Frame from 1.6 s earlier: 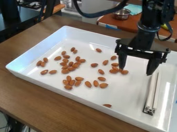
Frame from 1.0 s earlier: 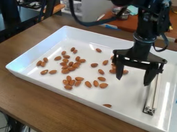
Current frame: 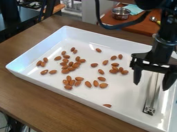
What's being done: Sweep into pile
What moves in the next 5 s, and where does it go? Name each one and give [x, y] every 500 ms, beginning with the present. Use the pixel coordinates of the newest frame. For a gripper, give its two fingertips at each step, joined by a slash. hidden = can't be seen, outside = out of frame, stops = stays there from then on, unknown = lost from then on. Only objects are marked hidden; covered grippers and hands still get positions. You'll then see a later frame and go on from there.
silver metal bar: [153, 91] [142, 88] [132, 85] [113, 77] [89, 66] [69, 58] [65, 59] [64, 60] [82, 61] [100, 62] [118, 63]
brown almonds: [81, 69] [81, 69] [81, 69] [76, 66] [68, 61] [61, 57] [57, 57] [54, 56] stops
white plastic tray: [102, 73] [102, 73] [102, 73] [101, 73] [100, 71] stops
black robot gripper: [136, 84]/[165, 90] [130, 84]/[152, 89] [124, 84]/[139, 88] [108, 77]/[119, 81] [85, 66]/[94, 70] [66, 57]/[74, 62] [61, 57]/[70, 63] [61, 58]/[70, 63] [79, 59]/[88, 64] [96, 61]/[106, 65] [114, 62]/[124, 66]

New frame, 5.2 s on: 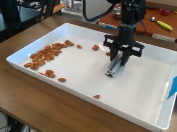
silver metal bar: [117, 62] [108, 59] [101, 56] [90, 54] [76, 51] [67, 49] [79, 46] [106, 50] [139, 77] [132, 90] [114, 88]
brown almonds: [54, 56] [54, 56] [54, 56] [52, 56] [51, 55] [49, 55] stops
black robot gripper: [112, 61]/[123, 66] [104, 57]/[114, 61] [97, 55]/[107, 58] [86, 52]/[96, 55] [71, 50]/[82, 52] [62, 49]/[72, 51] [74, 46]/[85, 47] [100, 53]/[113, 53] [131, 79]/[146, 80] [124, 91]/[139, 93] [108, 89]/[121, 91]

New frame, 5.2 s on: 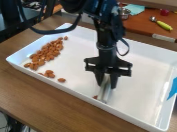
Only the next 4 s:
silver metal bar: [106, 86] [89, 79] [75, 73] [65, 68] [56, 63] [47, 57] [60, 55] [94, 51] [142, 65]
brown almonds: [49, 55] [49, 55] [48, 54] [48, 54] [46, 53] [44, 53] stops
black robot gripper: [100, 86]/[113, 89] [83, 79]/[95, 82] [71, 72]/[82, 76] [61, 67]/[71, 71] [52, 62]/[62, 66] [44, 55]/[53, 59] [56, 53]/[66, 57] [88, 50]/[101, 54] [135, 62]/[149, 66]

